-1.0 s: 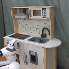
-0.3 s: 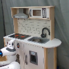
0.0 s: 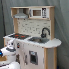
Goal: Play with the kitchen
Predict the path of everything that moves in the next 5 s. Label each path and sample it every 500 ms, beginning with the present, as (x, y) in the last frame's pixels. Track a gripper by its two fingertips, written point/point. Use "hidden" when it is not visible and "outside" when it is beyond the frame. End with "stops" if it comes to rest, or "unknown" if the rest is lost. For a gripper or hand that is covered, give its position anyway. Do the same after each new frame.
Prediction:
white robot gripper: (18, 44)/(18, 47) (18, 44)/(19, 47) (18, 44)/(19, 47) (17, 44)/(19, 47) (17, 44)/(19, 46) (17, 44)/(19, 46) (17, 44)/(19, 46) (17, 45)/(19, 46) (17, 45)/(19, 45) (17, 45)/(19, 45) (17, 46)/(19, 45)

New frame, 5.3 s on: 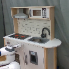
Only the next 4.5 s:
white robot gripper: (17, 46)/(19, 45) (17, 46)/(19, 44) (17, 46)/(19, 44) (17, 46)/(19, 45) (16, 46)/(20, 45) (15, 45)/(20, 45) (15, 44)/(20, 46) (14, 44)/(19, 46) (12, 44)/(17, 47) (11, 44)/(16, 47)

